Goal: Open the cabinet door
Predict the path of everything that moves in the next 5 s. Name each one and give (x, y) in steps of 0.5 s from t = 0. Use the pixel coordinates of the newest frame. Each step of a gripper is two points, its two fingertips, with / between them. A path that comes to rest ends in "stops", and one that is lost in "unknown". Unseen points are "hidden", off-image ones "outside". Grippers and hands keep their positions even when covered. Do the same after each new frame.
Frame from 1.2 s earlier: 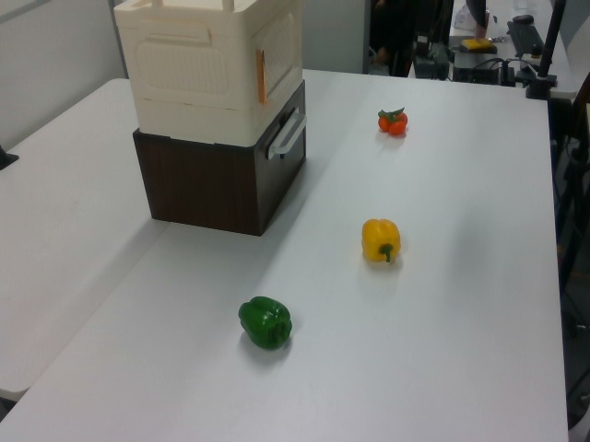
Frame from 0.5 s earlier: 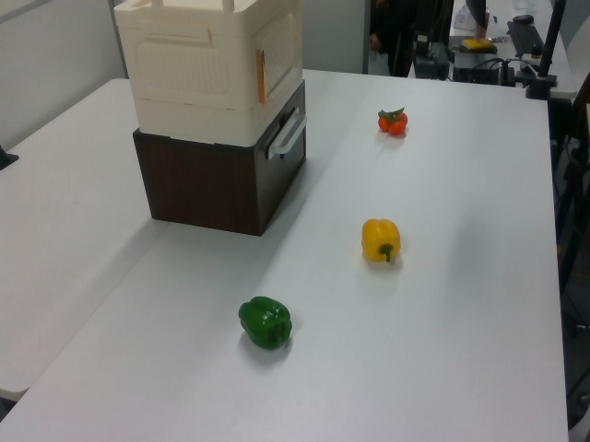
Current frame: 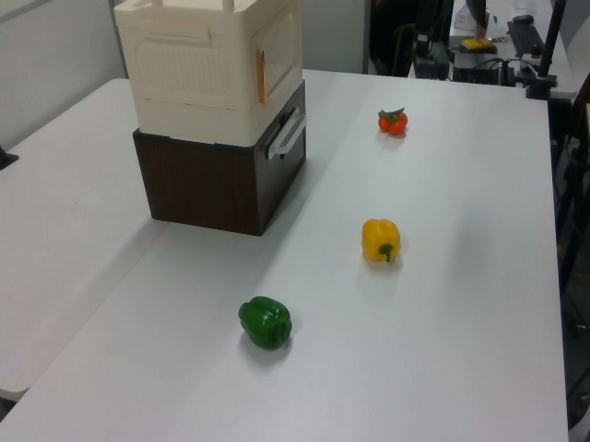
gripper: (435, 41)/(422, 54) (430, 40)/(419, 53) (394, 25)/(382, 38) (351, 27)/(339, 41) (309, 43)/(296, 57) (287, 51)/(274, 62) (276, 62)/(266, 74) (267, 66)/(258, 77) (262, 67)/(256, 76) stops

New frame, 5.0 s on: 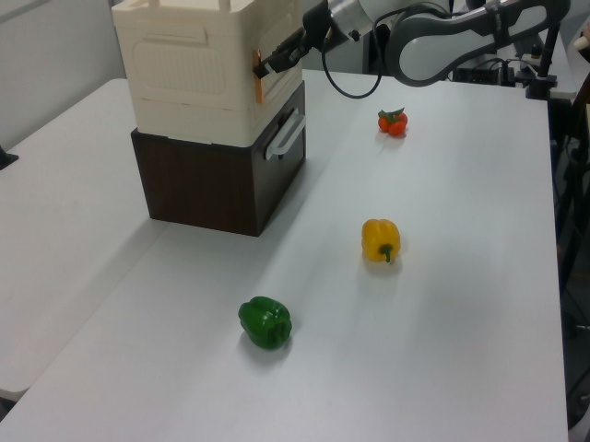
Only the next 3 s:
cream cabinet door with orange handle: (274, 56) (275, 56) (282, 56) (295, 56) (321, 51) (344, 41) (353, 32)
gripper: (260, 71)/(258, 73) (264, 71)/(262, 73) (279, 71)/(277, 73) (308, 65)/(300, 73) (370, 49)/(355, 63) (428, 18)/(413, 36) (456, 1)/(440, 18)

